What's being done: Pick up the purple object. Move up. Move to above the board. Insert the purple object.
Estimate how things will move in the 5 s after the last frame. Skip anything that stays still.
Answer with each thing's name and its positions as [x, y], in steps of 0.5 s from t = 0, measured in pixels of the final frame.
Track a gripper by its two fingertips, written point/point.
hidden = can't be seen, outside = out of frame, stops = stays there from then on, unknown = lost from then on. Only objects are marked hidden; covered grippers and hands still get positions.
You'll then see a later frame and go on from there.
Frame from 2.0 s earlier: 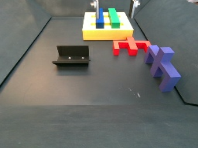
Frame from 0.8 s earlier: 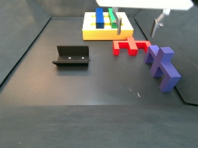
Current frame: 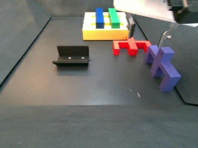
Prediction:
gripper: [131, 37]/[158, 46] [133, 33]/[155, 45] [144, 35]/[162, 49] [154, 40]/[170, 55] [156, 43]/[172, 59] [157, 47]/[171, 62] [158, 47]/[172, 62] [158, 47]/[171, 62] [160, 50]/[166, 56] [159, 49]/[165, 56] [158, 49]/[164, 55]

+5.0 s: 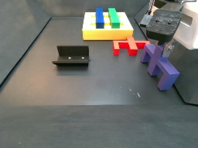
purple three-pronged block: [159, 65] [162, 54] [179, 15] hidden hidden hidden hidden hidden hidden [106, 1] [106, 2]
gripper: [158, 49]/[164, 55] [161, 37]/[167, 43] outside outside outside outside outside outside outside outside outside

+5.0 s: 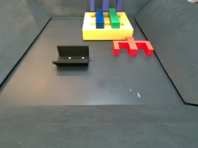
purple three-pronged block: [106, 2] [106, 3] [106, 3] [107, 3] [106, 3] [106, 2] [106, 1] [110, 1] [111, 1] [107, 1] [107, 1]

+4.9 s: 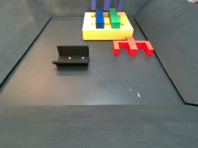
purple three-pronged block: [107, 1] [105, 2] [106, 3] [107, 3] [107, 4] [107, 5] [106, 5] [106, 6] [106, 6] stops

